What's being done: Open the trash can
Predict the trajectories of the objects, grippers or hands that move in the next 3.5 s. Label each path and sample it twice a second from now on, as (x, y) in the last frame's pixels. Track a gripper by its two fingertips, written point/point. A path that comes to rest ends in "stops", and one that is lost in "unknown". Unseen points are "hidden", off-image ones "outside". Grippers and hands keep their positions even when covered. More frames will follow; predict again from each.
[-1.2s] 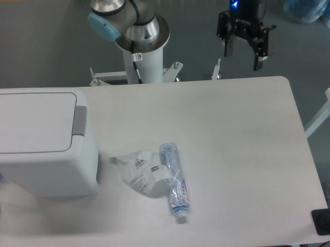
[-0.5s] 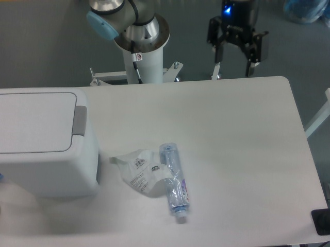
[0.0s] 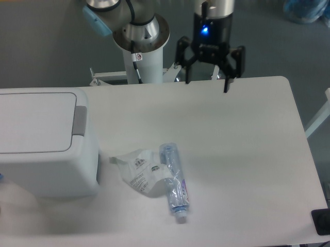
gripper: (225, 90)/(189, 83) (186, 113)/(146, 109) (139, 134)/(100, 128) (124, 135)/(86, 127) (120, 134)/(82, 127) (120, 134)/(83, 127) (120, 134)/(81, 126) (135, 131)/(92, 124)

